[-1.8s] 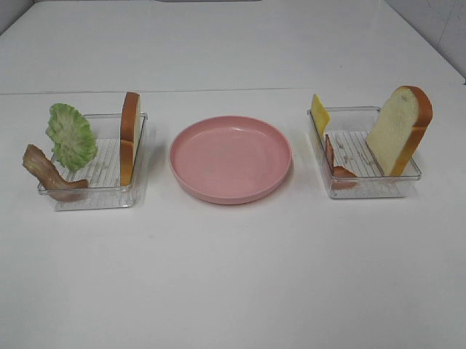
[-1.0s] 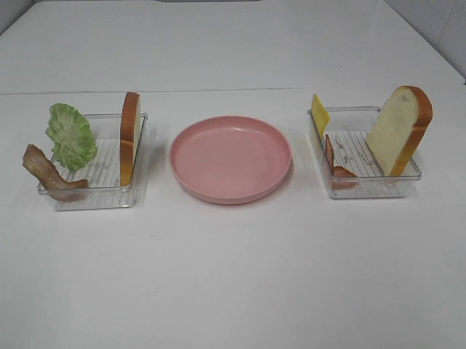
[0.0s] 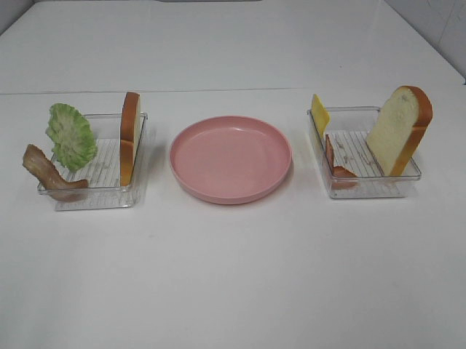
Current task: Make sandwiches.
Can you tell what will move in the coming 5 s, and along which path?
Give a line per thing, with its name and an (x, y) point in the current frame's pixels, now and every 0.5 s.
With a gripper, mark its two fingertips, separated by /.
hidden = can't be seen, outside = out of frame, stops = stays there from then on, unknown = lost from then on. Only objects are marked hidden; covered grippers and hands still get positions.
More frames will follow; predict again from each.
white bread slice: (130, 139) (130, 139) (130, 139) (130, 139) (130, 139) (130, 139) (128, 140) (124, 96) (170, 96) (209, 111) (243, 134)
left gripper: outside outside (0, 62)/(55, 60) (38, 78)/(94, 76) (93, 103)/(151, 103) (104, 124)/(151, 126) (118, 119)/(139, 122) (111, 67)/(131, 72) (148, 68)/(167, 70) (185, 88)/(202, 86) (218, 116)/(234, 111)

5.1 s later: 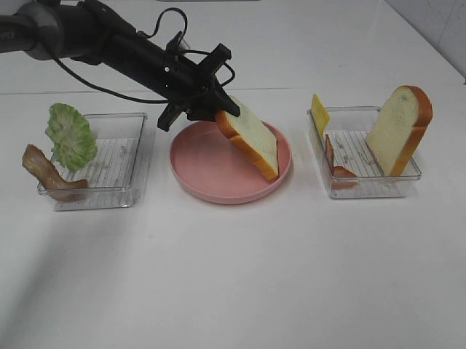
white bread slice: (248, 137) (246, 143) (235, 150) (229, 158) stops
left gripper: (223, 120)/(239, 114) (219, 127)/(235, 123) (199, 143)/(239, 125) (185, 139)/(231, 121) (167, 91)/(215, 74) (103, 66)/(157, 52) (24, 53)/(84, 41) (19, 75)/(72, 66) (26, 102)/(70, 96) (32, 127)/(68, 124) (42, 125)/(60, 124)

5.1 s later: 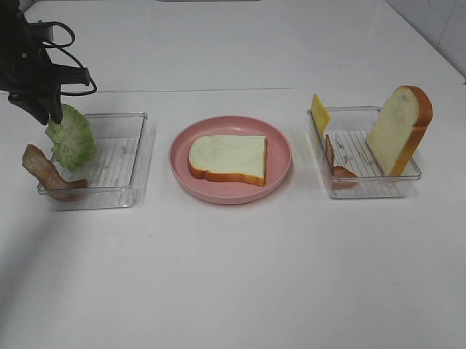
green lettuce leaf: (71, 137) (68, 130) (97, 83) (191, 73) (247, 99) (243, 123) (239, 144) (231, 149) stops
left gripper: (45, 124)/(58, 124) (49, 116)/(57, 117) (81, 68)/(88, 67) (178, 59)/(186, 56) (235, 87)/(241, 83) (226, 112)/(232, 109) (216, 135)/(224, 131) (199, 141)/(228, 131) (152, 93)/(190, 87) (102, 41)/(150, 39) (22, 41)/(48, 37)

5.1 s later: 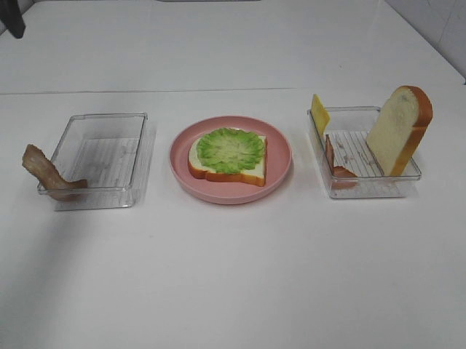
brown bacon strip: (52, 176) (52, 176) (52, 176) (52, 176) (53, 177) (63, 166) (111, 115) (194, 87) (257, 105) (256, 130) (244, 147)
left gripper: (0, 42)/(20, 38) (0, 112)/(24, 108) (2, 160)/(51, 154) (14, 170)/(55, 166) (35, 163)/(49, 164) (47, 149)/(55, 149) (97, 98)/(104, 95) (185, 72)/(191, 66) (247, 92)/(254, 86) (233, 119)/(245, 110) (190, 125)/(214, 114)

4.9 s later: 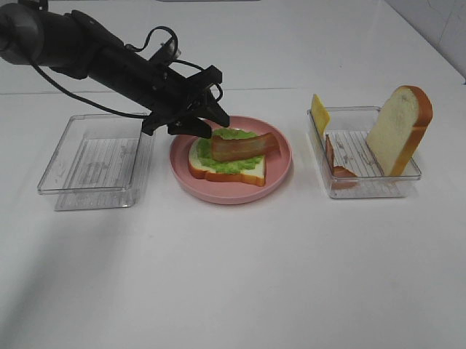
left gripper: (210, 137)/(228, 125) (134, 91)/(177, 83) (69, 52)/(133, 47) outside outside outside outside outside outside outside outside
right gripper: outside outside outside outside outside outside outside (428, 102)/(444, 103) (354, 103)/(397, 103) (309, 134)/(353, 136) (307, 148)/(341, 149)

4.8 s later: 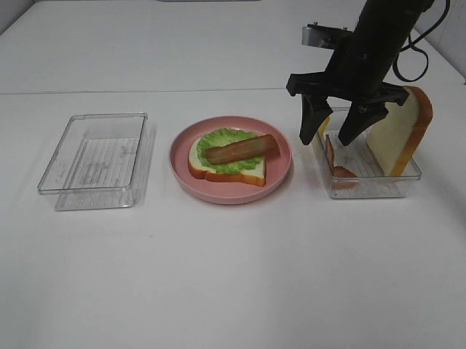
pinkish bacon strip: (338, 166) (338, 166) (338, 166) (295, 144) (251, 122) (207, 121) (199, 128) (219, 138) (226, 148) (230, 153) (230, 153)
right gripper: (304, 144)/(343, 145) (310, 155)/(339, 154) (323, 156)/(330, 153) (286, 123)/(292, 123) (249, 90)/(255, 93) (209, 91)/(214, 96) (210, 107)/(214, 112) (236, 121)/(247, 125) (246, 110)/(277, 117) (276, 90)/(319, 92) (299, 97)/(338, 96)

